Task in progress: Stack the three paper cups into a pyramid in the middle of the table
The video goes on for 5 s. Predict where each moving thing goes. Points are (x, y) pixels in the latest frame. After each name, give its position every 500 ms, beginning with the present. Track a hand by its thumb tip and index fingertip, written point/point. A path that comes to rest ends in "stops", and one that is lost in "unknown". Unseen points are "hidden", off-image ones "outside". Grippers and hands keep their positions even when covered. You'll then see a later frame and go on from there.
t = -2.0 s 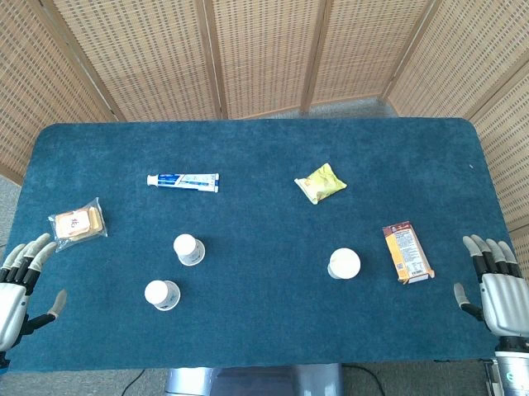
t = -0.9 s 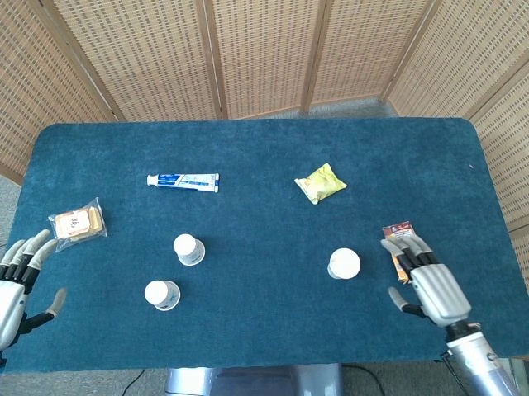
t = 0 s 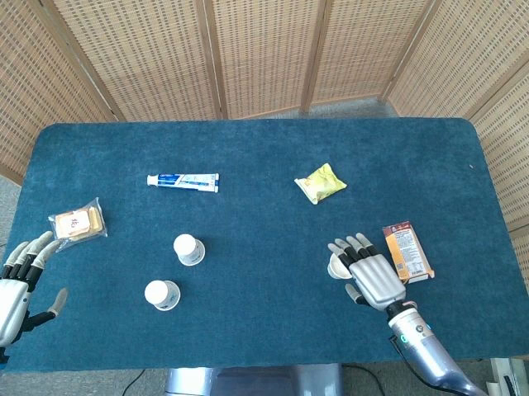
white paper cup: (344, 264) (344, 264) (344, 264) (344, 266) (341, 269) (324, 267) (319, 254) (327, 246) (336, 249) (338, 253) (336, 258)
left robot hand: (65, 290)/(60, 242) (64, 290)/(57, 242) (60, 290)/(54, 243) (60, 292)/(53, 243) (60, 290)/(52, 243) (56, 290)/(48, 242) (55, 290)/(47, 241) (52, 290)/(44, 241) (54, 290)/(46, 242) (57, 290)/(48, 243) (58, 287)/(50, 239)
right robot hand: (347, 286)/(329, 246) (342, 288)/(322, 250) (339, 285)/(320, 248) (335, 281)/(322, 257) (331, 280)/(320, 259) (315, 272)/(305, 250) (314, 252)/(306, 230) (326, 251)/(320, 223) (340, 253)/(335, 216) (346, 266)/(336, 226) (334, 273)/(323, 234)

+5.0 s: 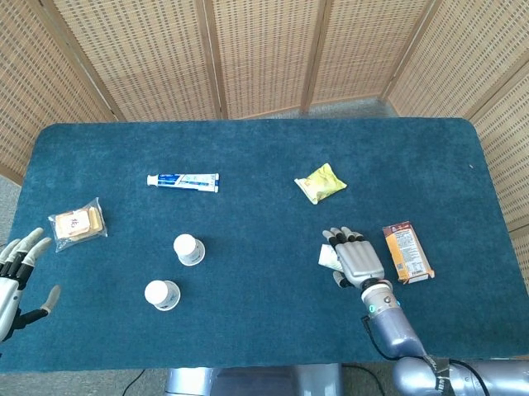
white paper cup: (336, 258) (336, 261) (336, 261) (336, 261) (337, 260) (339, 258) (339, 258) (340, 258) (339, 258) (321, 254) (305, 245)
right robot hand: (335, 273)/(324, 233) (326, 276)/(315, 236) (323, 276)/(312, 235) (323, 276)/(313, 237) (325, 276)/(316, 240) (333, 274)/(327, 235) (332, 274)/(325, 235) (333, 273)/(328, 239) (331, 272)/(328, 240) (319, 268)/(315, 236) (307, 259)/(303, 229)

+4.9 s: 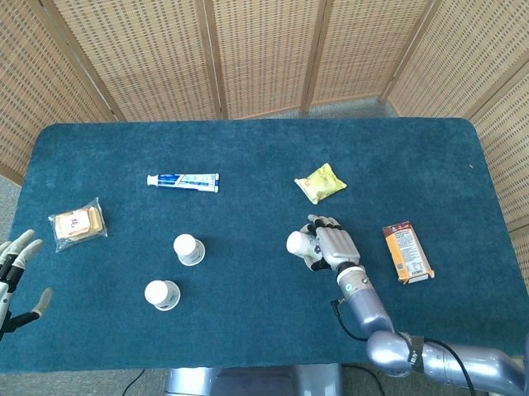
white paper cup: (305, 246) (308, 243) (310, 248) (312, 252) stops
left robot hand: (49, 290)/(41, 241) (45, 291)/(36, 243) (47, 293)/(40, 243) (51, 294)/(44, 244) (62, 294)/(61, 244) (96, 301)/(106, 254) (138, 312)/(160, 271) (146, 320)/(170, 281) (152, 318)/(175, 283) (158, 314)/(170, 288) (163, 309)/(171, 295)
right robot hand: (307, 260)/(303, 229) (308, 256)/(303, 224) (308, 260)/(302, 229) (322, 257)/(314, 222) (331, 251)/(322, 213) (344, 244)/(339, 201) (362, 248)/(358, 204) (365, 253)/(362, 209) (370, 255)/(368, 212) (373, 257)/(371, 214) (374, 257)/(373, 214)

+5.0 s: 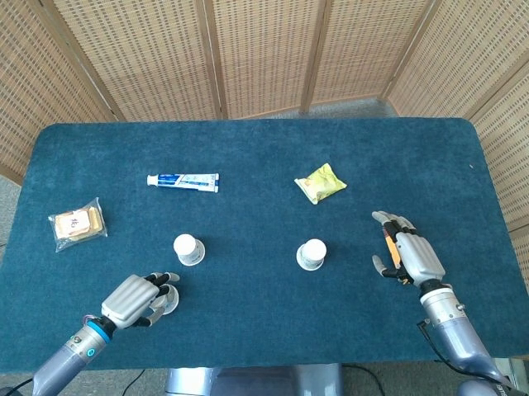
white paper cup: (162, 299) (188, 289) (225, 276) (248, 261) (265, 254) (274, 252) stops
left robot hand: (163, 309)/(171, 295) (186, 301)/(193, 288) (224, 287)/(229, 273) (246, 275)/(253, 260) (266, 267)/(272, 254) (269, 269)/(288, 246) (260, 264)/(285, 232) (201, 256)/(224, 216) (141, 272)/(158, 228) (120, 277)/(134, 232) (114, 279)/(128, 233)
right robot hand: (374, 257)/(373, 214) (376, 258)/(374, 215) (381, 262)/(379, 218) (388, 260)/(387, 215) (393, 259)/(393, 214) (397, 259)/(398, 213) (398, 257)/(399, 212) (380, 262)/(378, 217) (361, 264)/(354, 219) (343, 271)/(334, 229) (327, 271)/(318, 229)

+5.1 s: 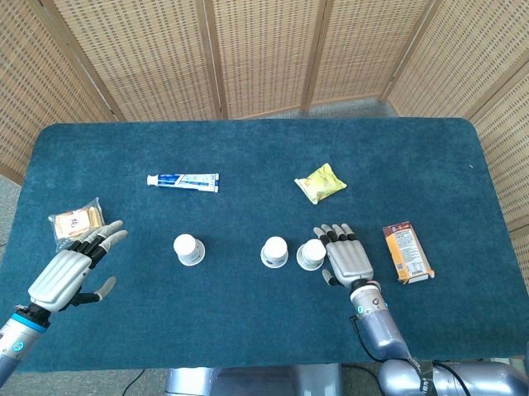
white paper cup: (312, 255) (312, 255) (312, 255) (312, 258) (310, 257) (304, 256) (296, 256) stops
left robot hand: (113, 279)/(126, 233) (112, 280)/(124, 234) (112, 280)/(124, 234) (111, 280)/(123, 235) (110, 280)/(122, 234) (109, 280)/(121, 234) (107, 280)/(119, 235) (107, 280)/(118, 235) (107, 280)/(119, 235) (113, 280)/(127, 236) (129, 278)/(149, 237)
right robot hand: (324, 271)/(315, 229) (321, 271)/(312, 229) (319, 268)/(312, 232) (318, 269)/(312, 239) (315, 268)/(310, 239) (310, 267)/(305, 238) (303, 266)/(296, 237) (300, 266)/(294, 237) (301, 266)/(293, 232) (310, 265)/(302, 226) (333, 256)/(329, 213)

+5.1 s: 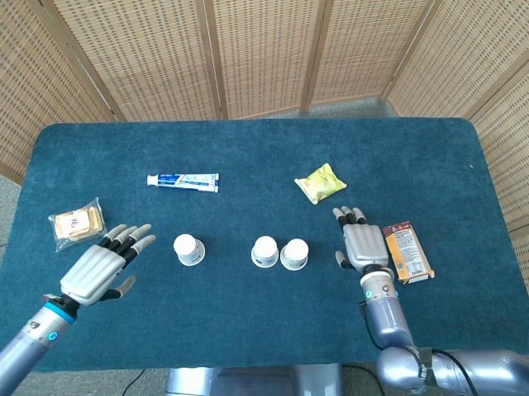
white paper cup: (189, 250) (189, 250) (189, 250) (189, 250) (189, 250) (192, 248) (206, 244) (234, 241) (265, 242) (279, 244) (280, 245)
left robot hand: (133, 278)/(155, 238) (163, 272)/(184, 238) (178, 263)/(199, 230) (187, 261)/(207, 229) (187, 260)/(202, 238) (190, 258)/(203, 238) (202, 254)/(216, 234) (229, 252)/(245, 232) (260, 252)/(277, 233) (274, 257)/(292, 237) (275, 257)/(293, 237)
right robot hand: (338, 253)/(335, 210) (358, 252)/(359, 209) (366, 253)/(368, 209) (370, 253)/(373, 209) (370, 252)/(373, 209) (370, 251)/(373, 208) (370, 249)/(372, 205) (374, 251)/(376, 205) (383, 254)/(386, 207) (388, 255)/(393, 208) (388, 256)/(393, 210)

